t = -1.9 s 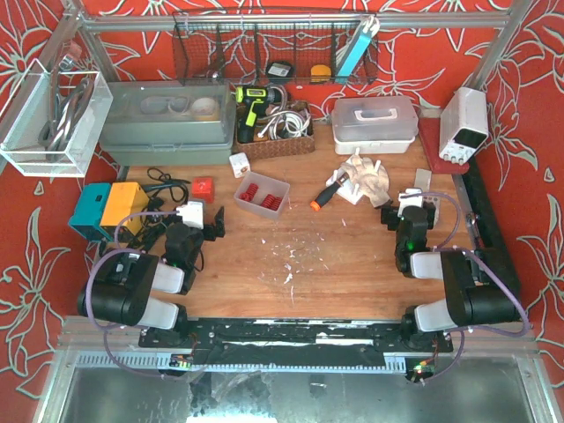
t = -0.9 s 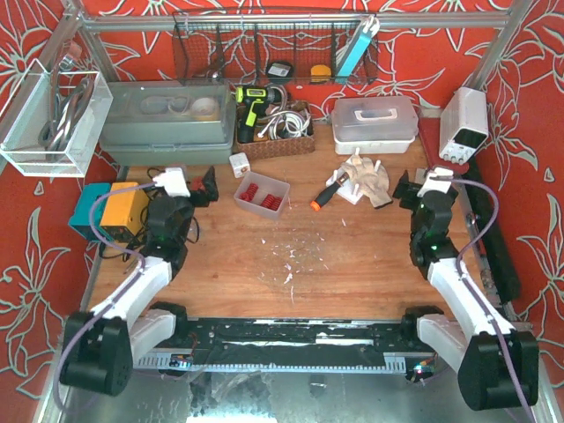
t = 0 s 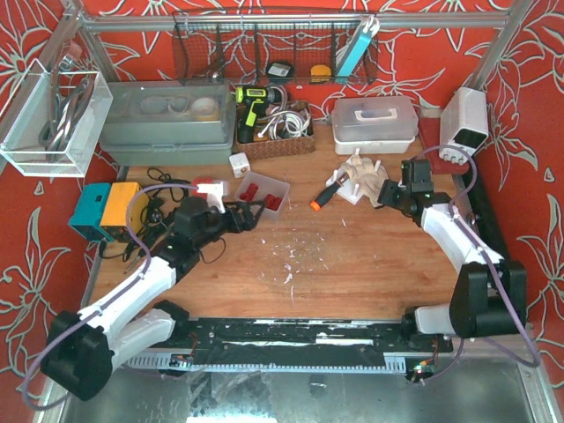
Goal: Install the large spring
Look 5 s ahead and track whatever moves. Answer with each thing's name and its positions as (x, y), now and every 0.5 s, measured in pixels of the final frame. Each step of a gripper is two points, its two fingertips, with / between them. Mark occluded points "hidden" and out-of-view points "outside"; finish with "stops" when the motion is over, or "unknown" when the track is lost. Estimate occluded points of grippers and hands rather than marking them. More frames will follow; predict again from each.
beige work glove: (368, 179) (368, 179) (368, 179) (368, 179) (368, 179) (371, 169) (392, 177) hidden (434, 241) stops
robot's left gripper: (242, 204)/(264, 204) (264, 225)/(289, 237) (257, 221)/(283, 235) (256, 220)/(283, 234) (255, 219)/(282, 232) (254, 219)/(281, 232) (255, 219)/(282, 232) (255, 221)/(281, 234) (253, 221)/(279, 234) (250, 220)/(277, 232) (244, 218)/(272, 229)
robot's right gripper: (382, 191)/(402, 198) (378, 187)/(390, 189) (366, 183)/(378, 184) (362, 187)/(373, 188) (365, 187)/(368, 188) (370, 173)/(371, 173) (392, 158)/(393, 158) (442, 212)/(443, 212) (432, 230)/(438, 236) (414, 206)/(432, 219) (351, 192)/(372, 205)

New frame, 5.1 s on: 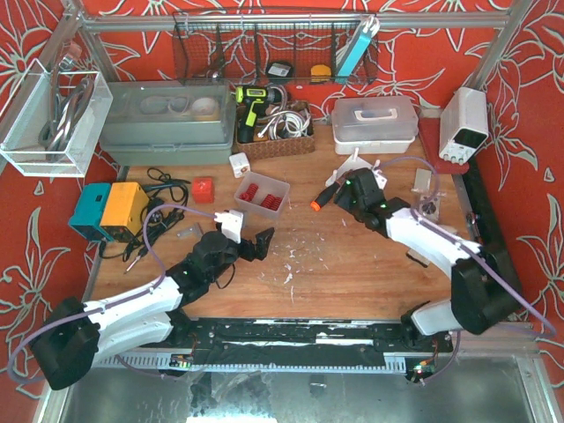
black and orange screwdriver: (330, 191) (330, 191) (330, 191) (332, 191) (340, 184) (357, 171) (384, 191) (394, 192) (394, 195) stops
robot's left gripper: (244, 219)/(272, 229) (245, 219)/(273, 230) (252, 219)/(278, 232) (253, 219)/(279, 232) (253, 219)/(279, 232) (252, 218)/(278, 232) (252, 218)/(278, 232) (251, 218)/(278, 231) (248, 217)/(275, 229) (241, 211)/(268, 216) (246, 184)/(263, 185)
robot's right gripper: (341, 192)/(360, 204) (326, 185)/(343, 198) (322, 189)/(337, 199) (324, 190)/(333, 197) (327, 183)/(337, 190) (350, 171)/(363, 174) (381, 195)/(394, 195) (390, 197)/(402, 198) (387, 194)/(407, 195) (352, 194)/(384, 198) (351, 208)/(381, 213)

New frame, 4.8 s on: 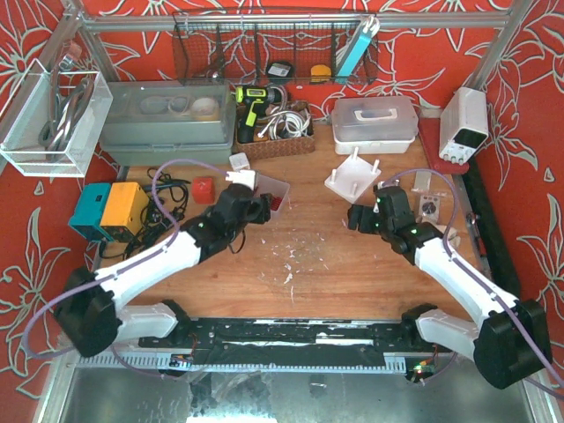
robot's left gripper: (247, 193)/(270, 195) (253, 185)/(266, 187) (247, 189)/(260, 192) (244, 189)/(257, 192) (244, 196)/(253, 199) (248, 196)/(252, 197) (249, 195)/(255, 197) (243, 191)/(255, 195) (242, 193)/(255, 197) (243, 197)/(253, 200) (252, 188)/(261, 191)

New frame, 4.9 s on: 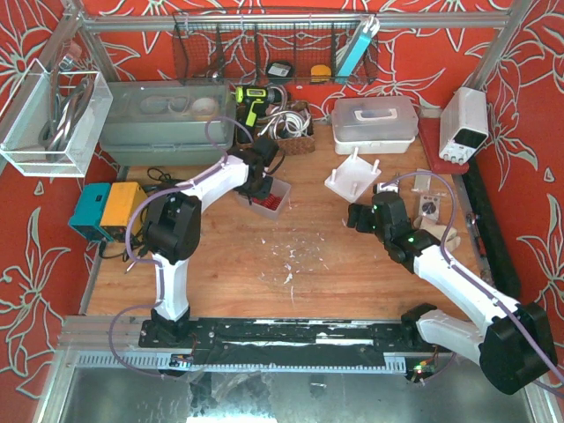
large red spring: (256, 198) (280, 187) (294, 186) (302, 193) (303, 196) (305, 192) (305, 190) (321, 181) (338, 171) hidden hidden
robot's left gripper: (250, 191)/(259, 194) (266, 172)/(275, 176) (286, 192)/(294, 199) (295, 189)/(301, 199) (296, 193)/(302, 203) (298, 189)/(304, 199) (298, 186)/(305, 196) (285, 181)/(307, 211) (257, 184)/(289, 198) (245, 209)/(277, 217) (249, 212)/(279, 222)
robot's right gripper: (350, 207)/(381, 210) (340, 186)/(365, 198) (315, 167)/(320, 183) (306, 181)/(310, 194) (307, 179)/(309, 194) (306, 177)/(304, 188) (308, 177)/(307, 183) (313, 172)/(312, 178) (343, 157)/(349, 161) (363, 147)/(374, 148) (373, 144)/(383, 143)

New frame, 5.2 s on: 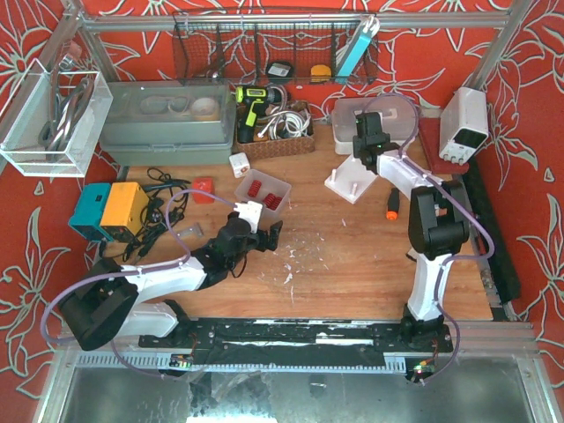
robot's left gripper: (251, 212)/(281, 223) (253, 213)/(282, 223) (253, 211)/(282, 222) (253, 211)/(282, 222) (253, 211)/(282, 222) (253, 211)/(282, 221) (251, 210)/(281, 221) (244, 202)/(276, 209) (251, 180)/(265, 182) (256, 175)/(267, 178) (248, 182)/(258, 185)
robot's right gripper: (368, 141)/(377, 141) (360, 135)/(370, 134) (358, 134)/(367, 133) (351, 133)/(360, 131) (353, 134)/(363, 132) (353, 138)/(362, 136) (348, 139)/(366, 135) (352, 152)/(383, 152) (352, 203)/(383, 206) stops

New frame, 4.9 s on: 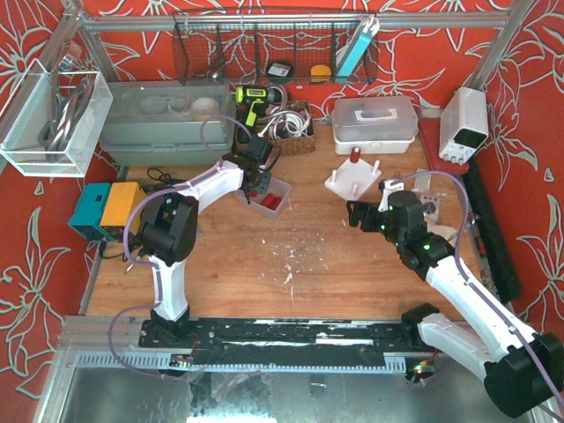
large red spring: (255, 189) hidden hidden hidden hidden (290, 221) (291, 231) (293, 234) (294, 234) (302, 228) hidden
robot's left gripper: (249, 180)/(259, 183) (248, 190)/(259, 193) (251, 191)/(260, 194) (253, 192)/(262, 194) (267, 176)/(276, 179) (287, 220)/(293, 229) (288, 227)/(294, 236) (289, 233)/(295, 242) (289, 233)/(295, 242) (281, 219)/(302, 249) (274, 212)/(299, 237)
robot's right gripper: (349, 203)/(379, 204) (349, 202)/(379, 204) (349, 203)/(379, 204) (348, 203)/(378, 205) (346, 203)/(377, 205) (329, 199)/(345, 197) (302, 219)/(314, 215) (288, 232)/(299, 228) (287, 236)/(294, 233) (296, 227)/(303, 224) (341, 177)/(351, 175)

